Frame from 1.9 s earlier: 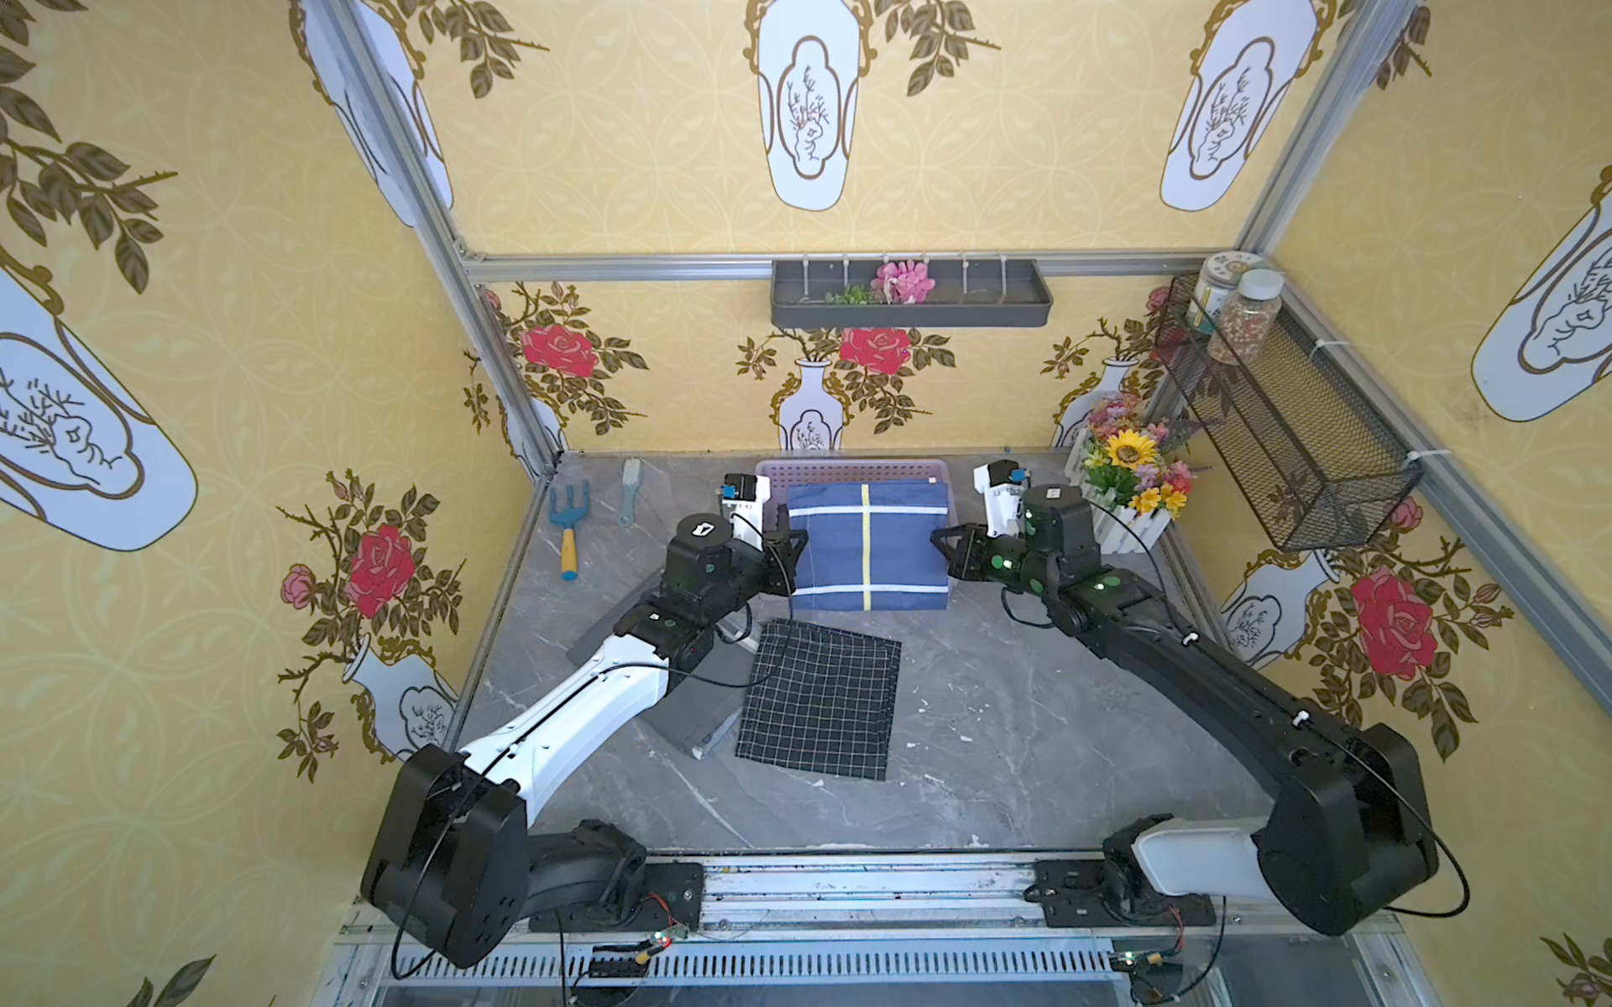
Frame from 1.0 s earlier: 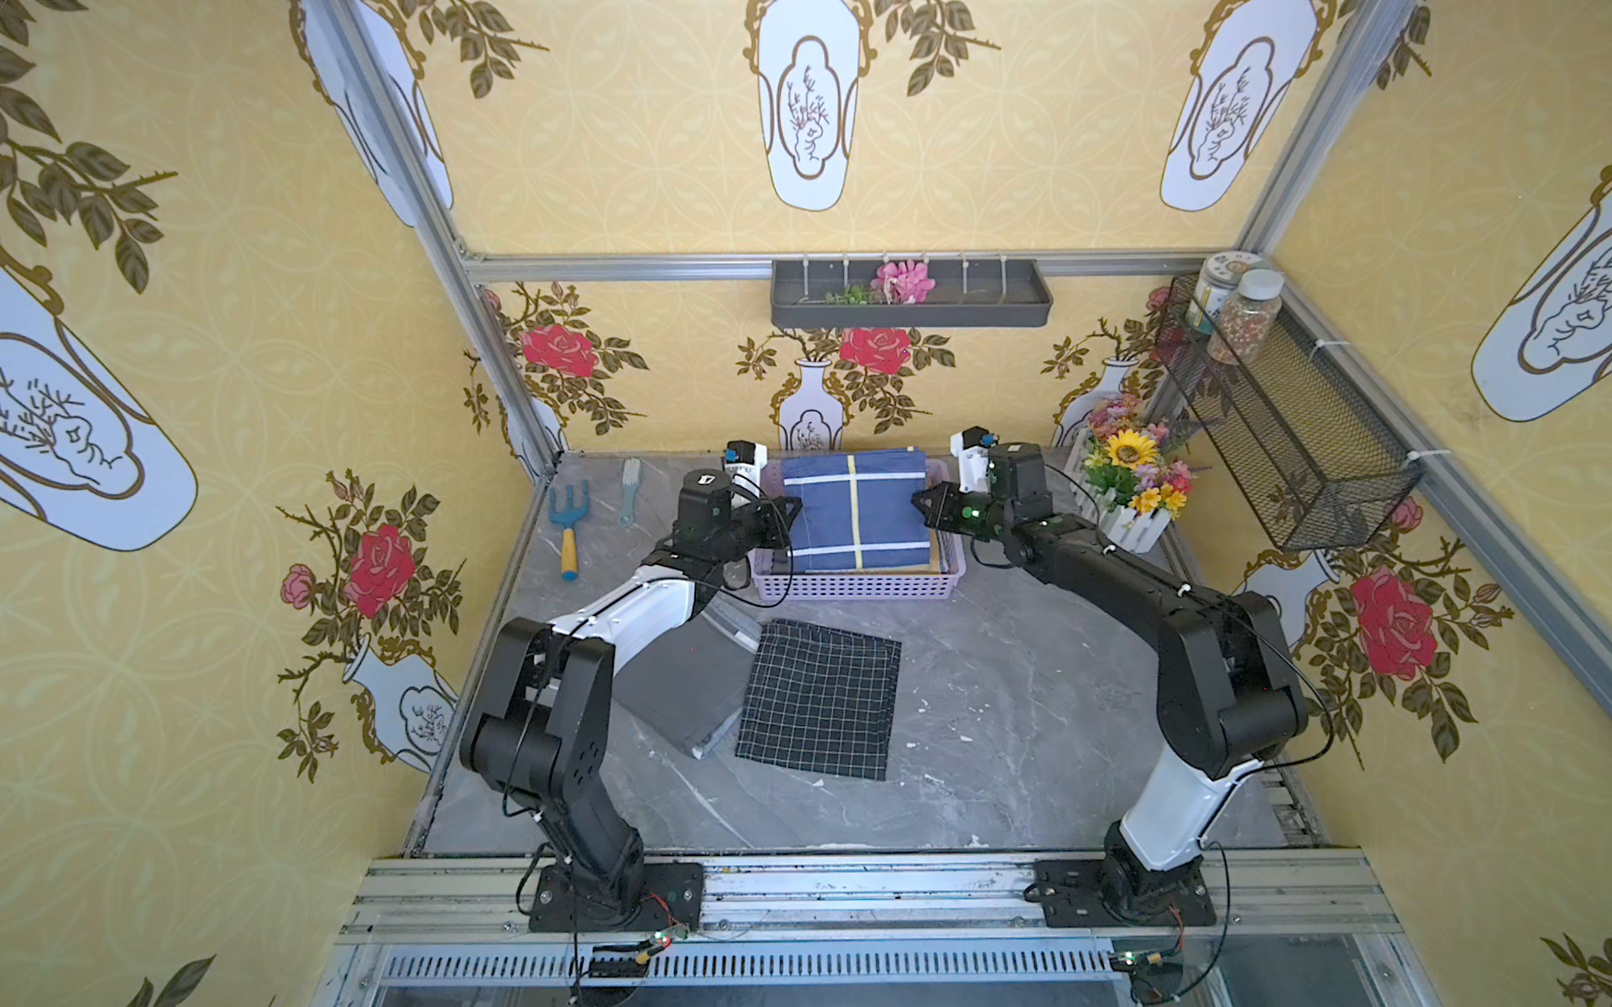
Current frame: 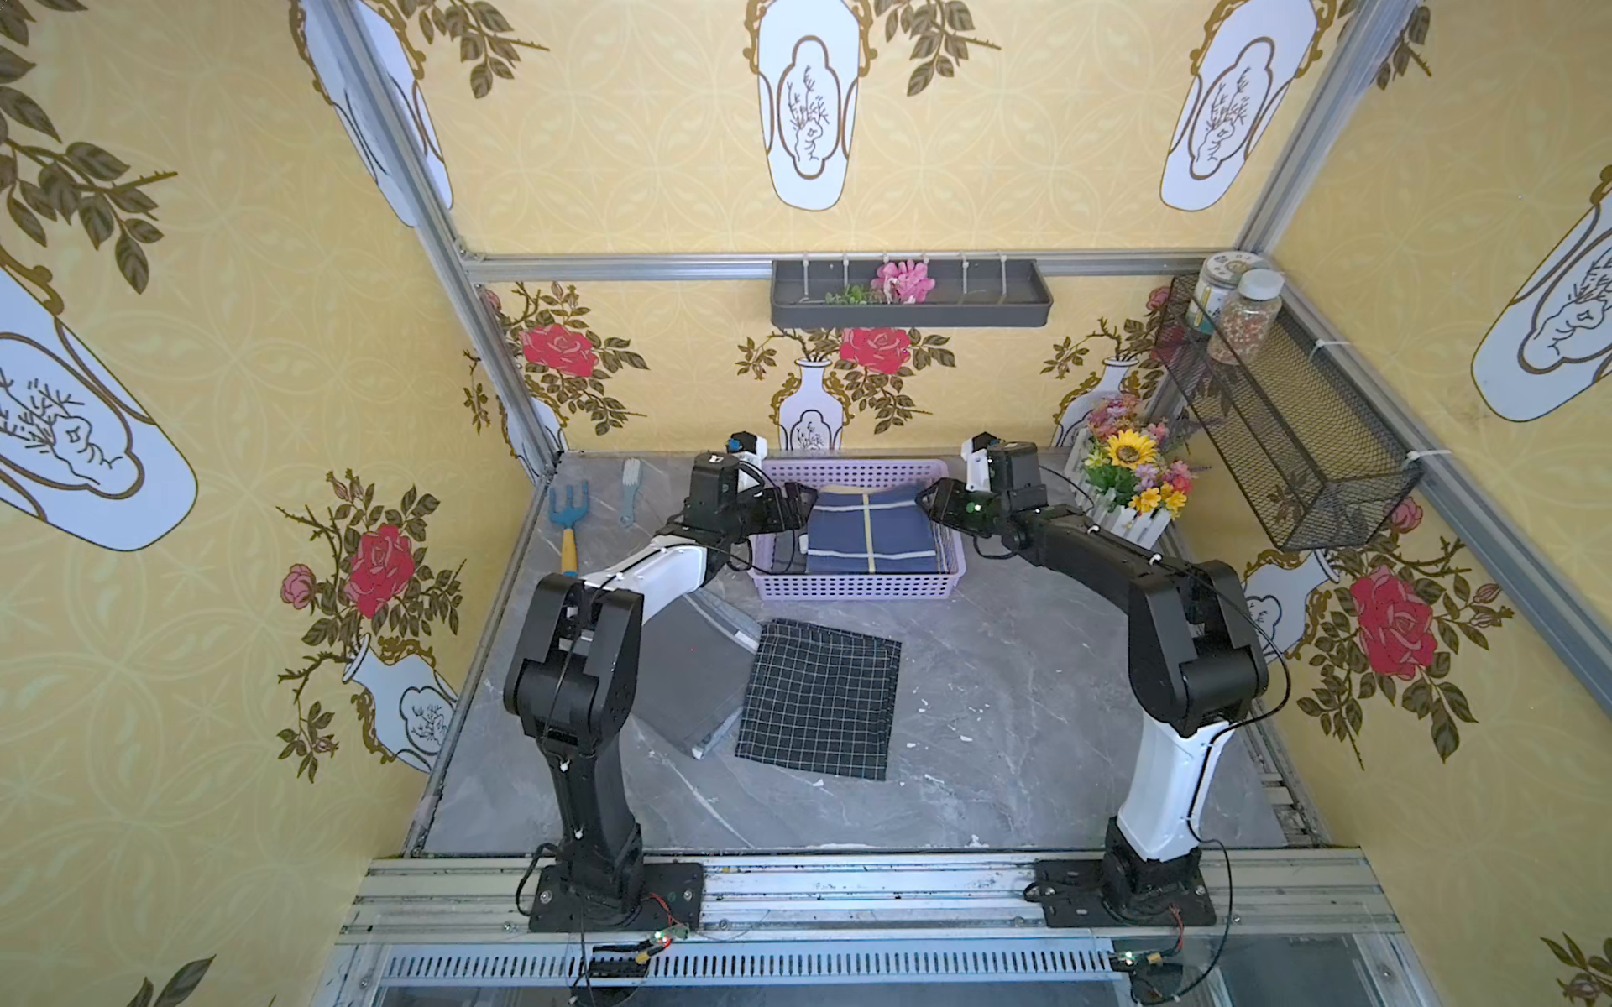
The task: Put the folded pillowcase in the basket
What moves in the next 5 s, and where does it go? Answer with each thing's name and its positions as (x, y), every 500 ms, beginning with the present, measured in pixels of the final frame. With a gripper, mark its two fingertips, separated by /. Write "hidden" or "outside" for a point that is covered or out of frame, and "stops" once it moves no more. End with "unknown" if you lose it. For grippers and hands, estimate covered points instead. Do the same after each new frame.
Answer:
black checked folded pillowcase: (821, 697) (821, 697) (821, 697) (821, 697) (821, 697) (827, 697) (849, 697) (856, 697) (859, 695) stops
robot's left gripper: (775, 497)/(816, 493) (758, 487)/(807, 482) (740, 563)/(789, 553) (743, 651)/(798, 640) (746, 681)/(797, 671) (756, 687)/(796, 680) (784, 699)/(804, 696) (796, 704)/(798, 704) (801, 702)/(803, 701) stops
robot's right gripper: (916, 496)/(938, 505) (919, 489)/(962, 505) (911, 553)/(960, 558) (896, 654)/(954, 639) (898, 676)/(954, 665) (900, 675)/(958, 669) (899, 691)/(958, 688) (907, 688)/(946, 690) (902, 674)/(935, 675) (901, 672)/(926, 672) (907, 669)/(920, 669)

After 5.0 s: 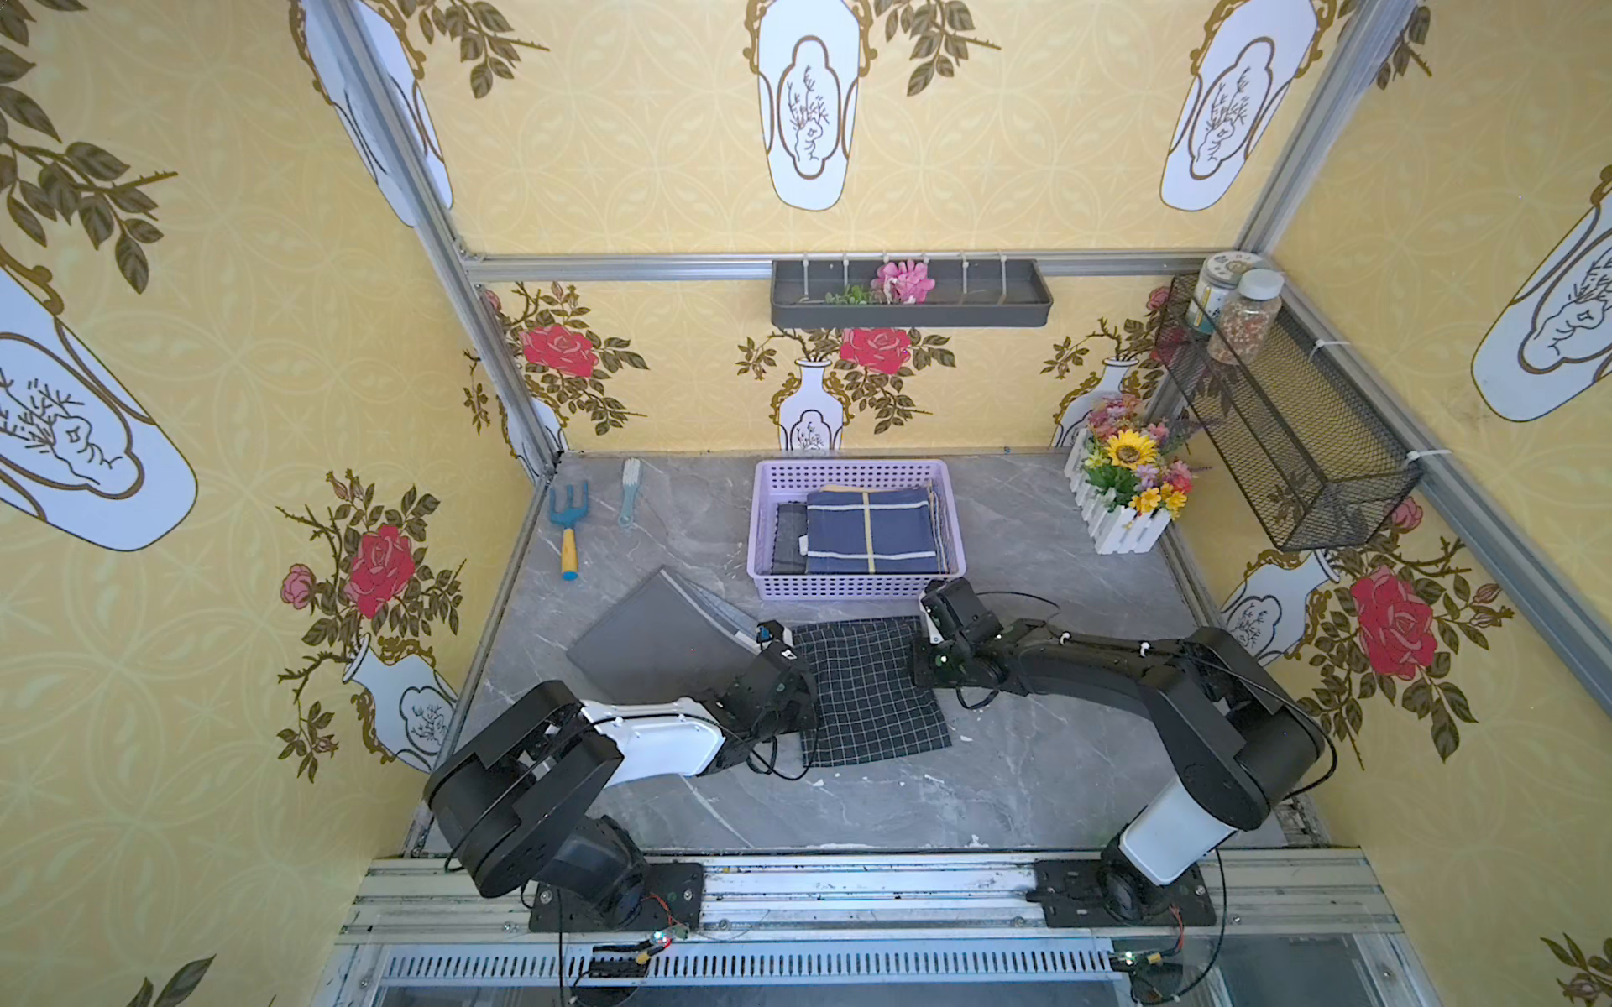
black checked folded pillowcase: (869, 692) (871, 695) (874, 687) (872, 635) (863, 579) (855, 532) (852, 509) (857, 514) stops
robot's left gripper: (810, 699)/(812, 699) (811, 700)/(814, 699) (810, 687)/(812, 687) (807, 638)/(810, 638) (799, 575)/(801, 575) (796, 530)/(799, 530) (792, 500)/(794, 500) (791, 500)/(804, 499) (750, 505)/(803, 496) (713, 600)/(764, 582) (720, 663)/(773, 641)
robot's right gripper: (908, 669)/(920, 669) (920, 676)/(923, 676) (926, 664)/(929, 664) (929, 619)/(932, 619) (925, 562)/(928, 562) (914, 512)/(916, 512) (904, 490)/(906, 490) (905, 487)/(912, 489) (902, 482)/(943, 495) (872, 538)/(919, 538) (905, 574)/(959, 567)

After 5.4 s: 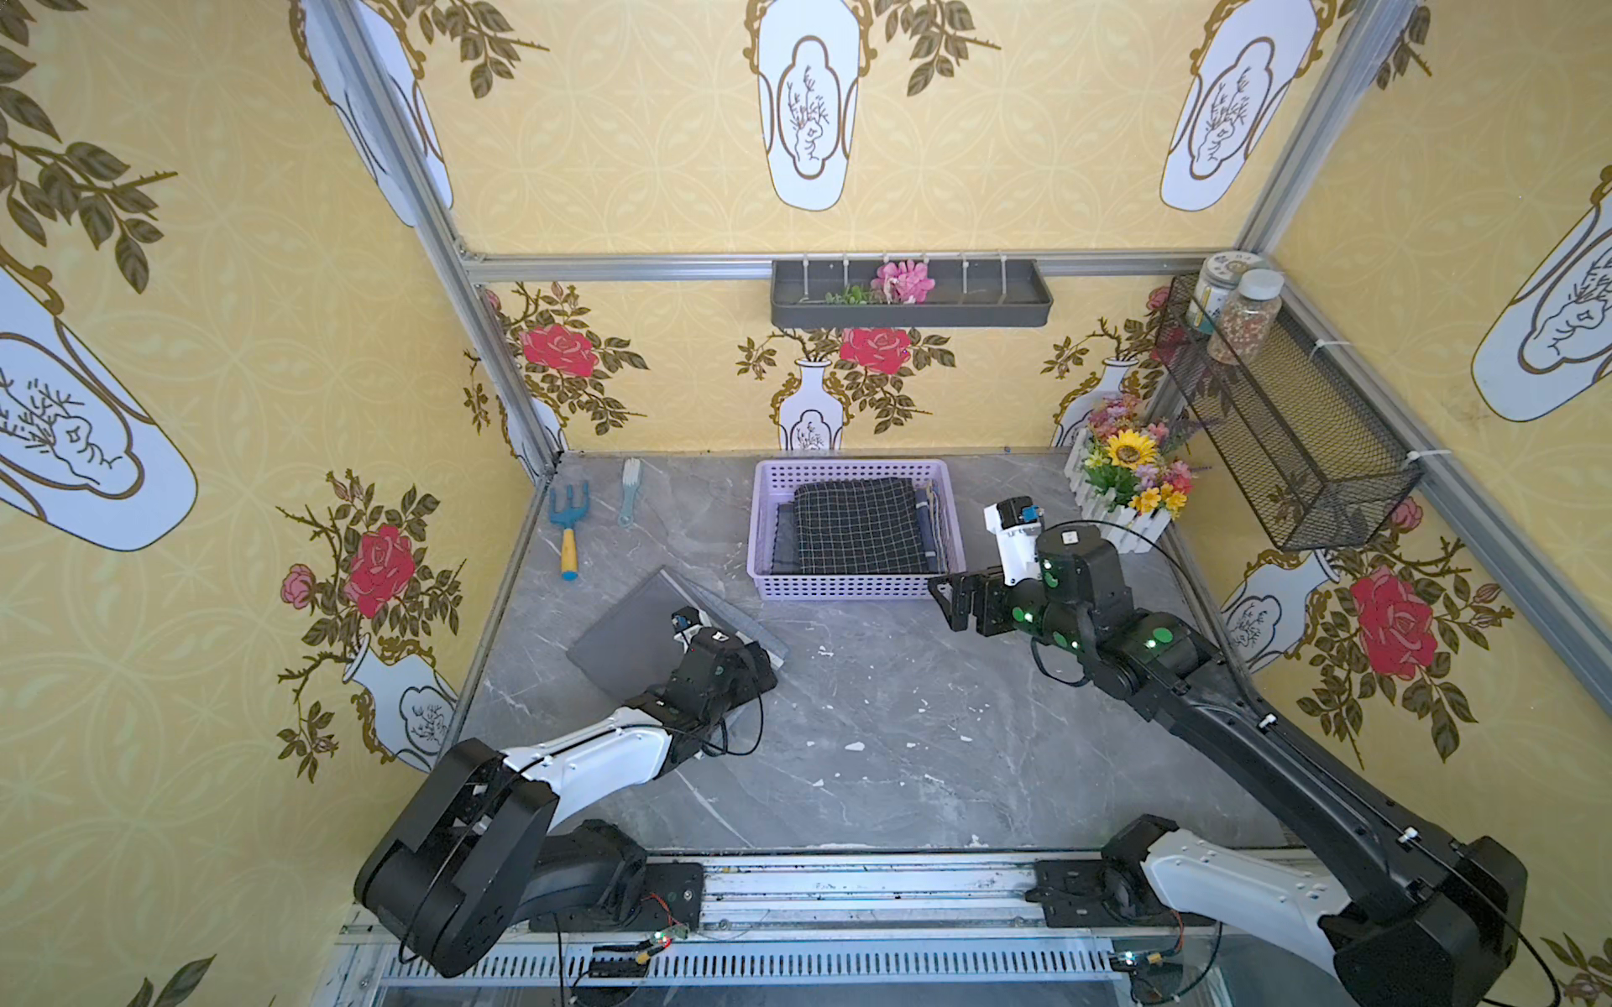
grey folded pillowcase: (675, 662) (708, 672) (762, 682) (803, 687) (827, 687) (833, 689) (834, 690) (834, 690) (834, 691) (834, 692) (837, 675)
robot's left gripper: (712, 681)/(766, 656) (757, 693)/(810, 672) (818, 699)/(874, 685) (860, 694)/(916, 684) (880, 681)/(935, 674) (794, 667)/(851, 655) (722, 678)/(776, 656) (718, 677)/(764, 658) (740, 677)/(766, 666) (754, 684)/(756, 683) (751, 672)/(753, 671)
robot's right gripper: (931, 582)/(987, 572) (941, 590)/(987, 593) (944, 605)/(989, 610) (946, 638)/(997, 644) (944, 661)/(998, 666) (898, 696)/(948, 692) (888, 696)/(927, 696) (888, 686)/(913, 688) (894, 685)/(907, 686) (900, 687)/(905, 687) (903, 669)/(907, 669)

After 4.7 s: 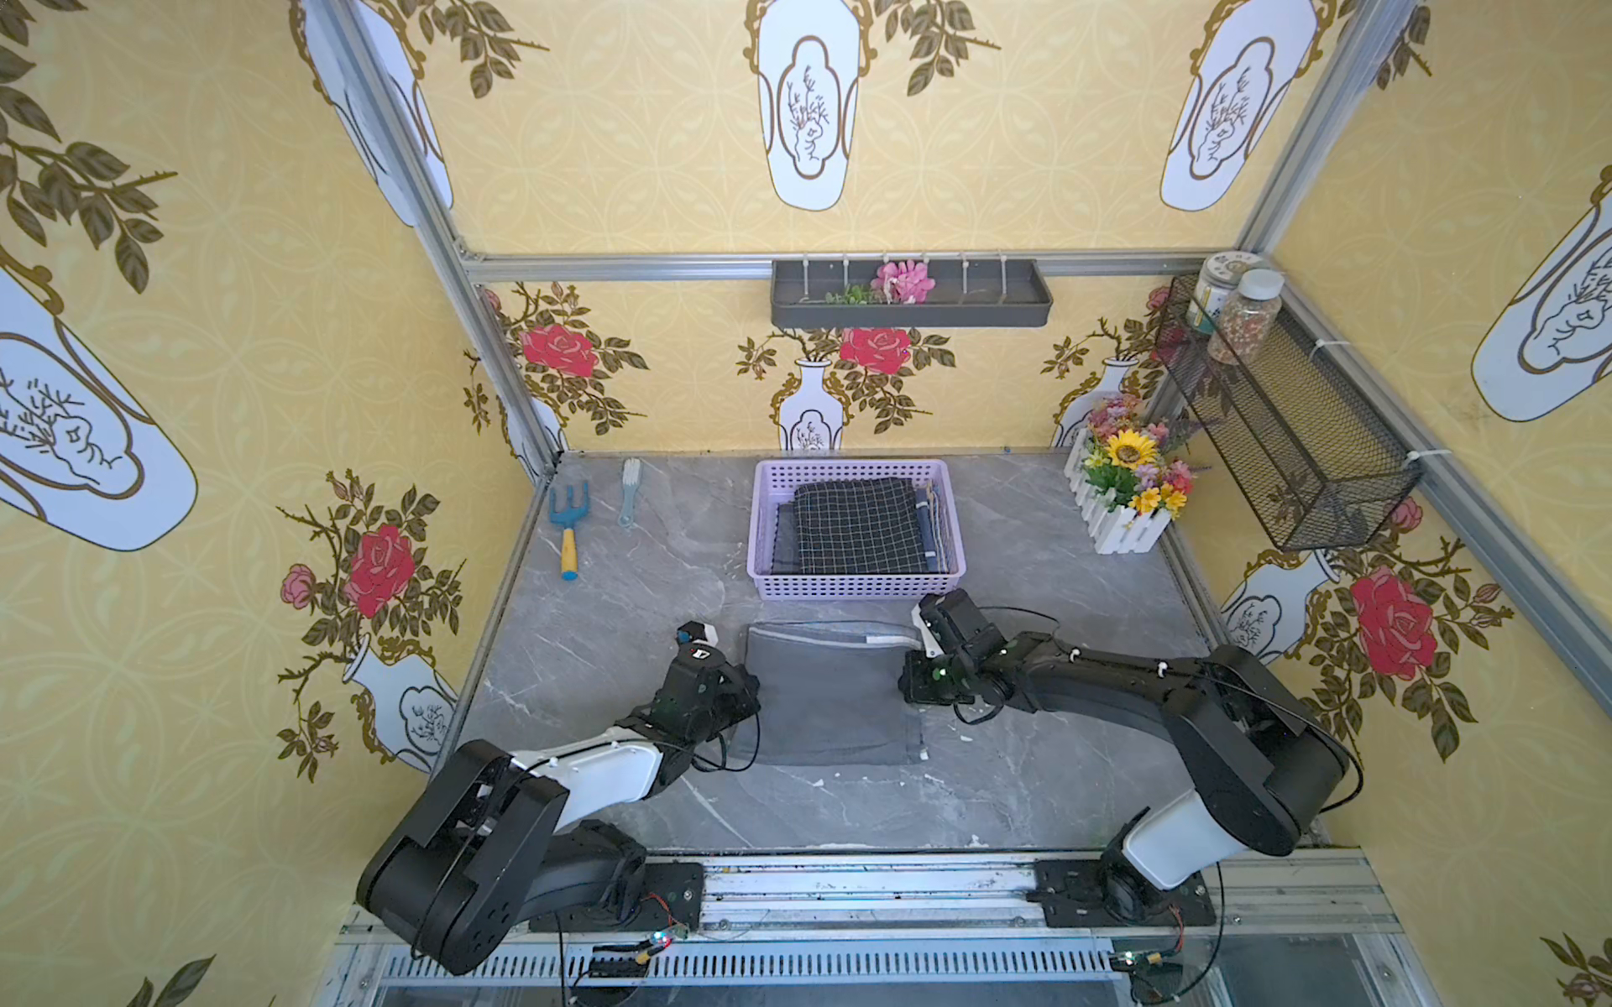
grey folded pillowcase: (834, 692) (842, 654) (856, 592) (860, 536) (852, 503) (851, 503) (849, 522) stops
robot's left gripper: (753, 683)/(755, 681) (752, 662)/(754, 661) (770, 592)/(773, 592) (780, 518)/(782, 517) (775, 493)/(777, 492) (779, 495)/(781, 495) (760, 494)/(803, 481) (746, 497)/(792, 485) (687, 565)/(740, 562) (637, 586)/(702, 585) (588, 614)/(656, 602)
robot's right gripper: (901, 684)/(905, 685) (906, 658)/(910, 658) (929, 586)/(933, 586) (937, 519)/(941, 520) (920, 488)/(923, 489) (918, 487)/(922, 488) (906, 476)/(949, 489) (924, 471)/(968, 482) (980, 520)/(1036, 521) (1004, 549)/(1065, 549) (1001, 578)/(1062, 573)

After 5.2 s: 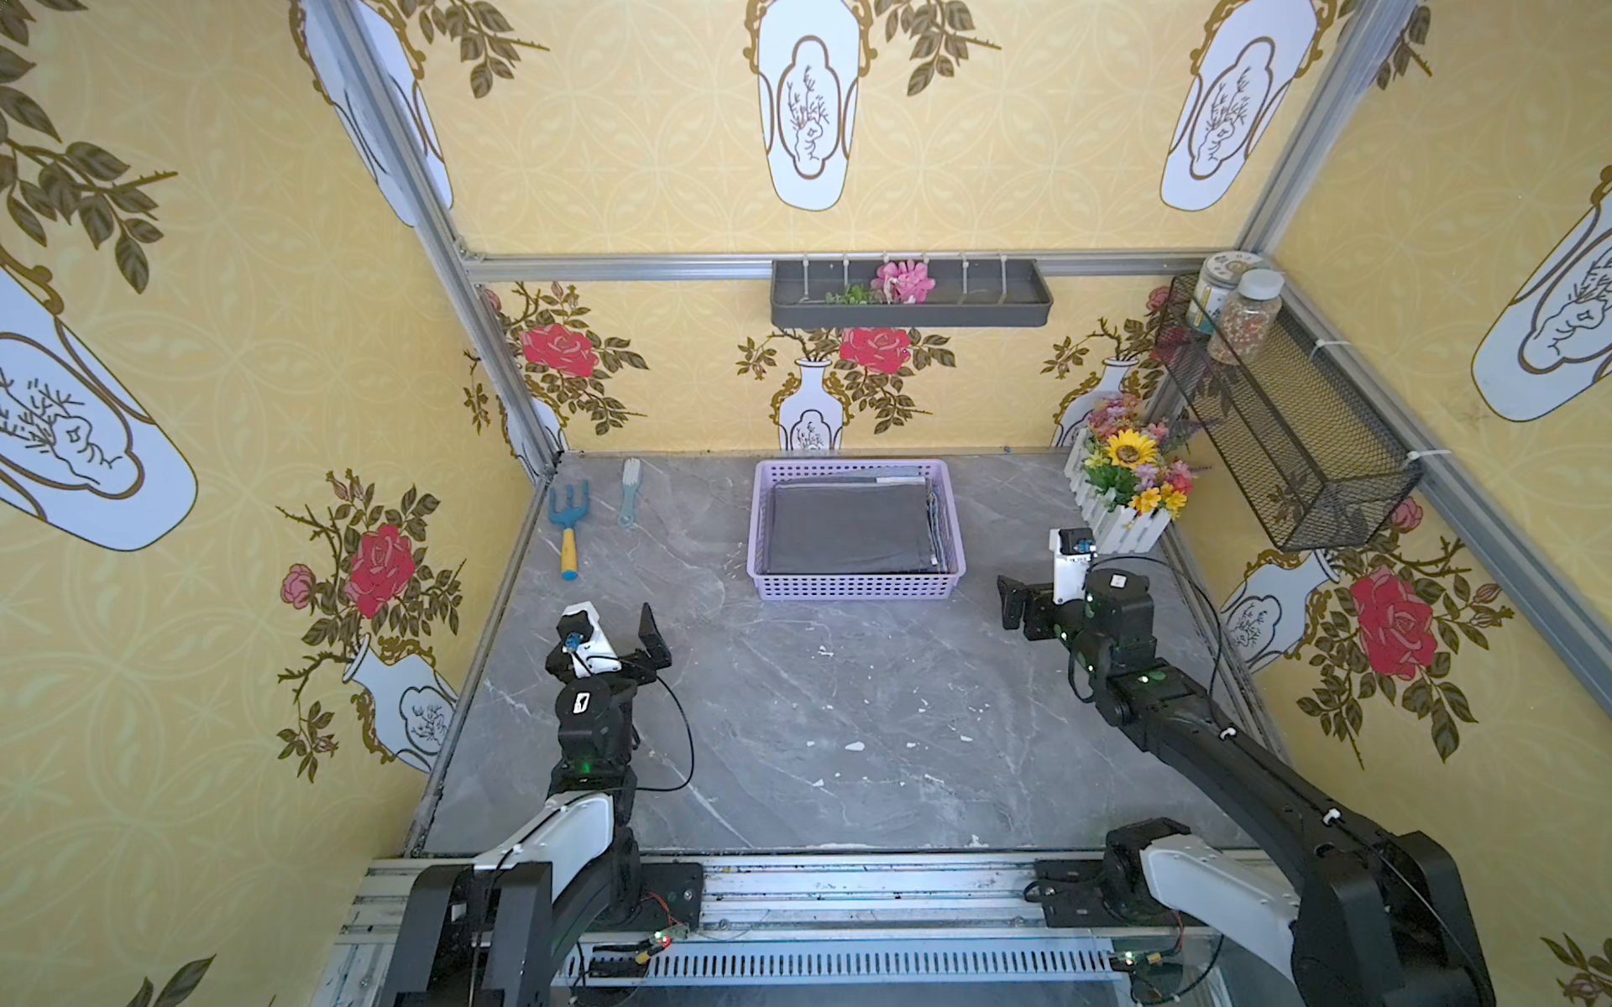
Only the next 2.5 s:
robot's right gripper: (1000, 579)/(1061, 574) (1008, 584)/(1070, 580) (1030, 606)/(1092, 604) (1037, 616)/(1097, 621) stops

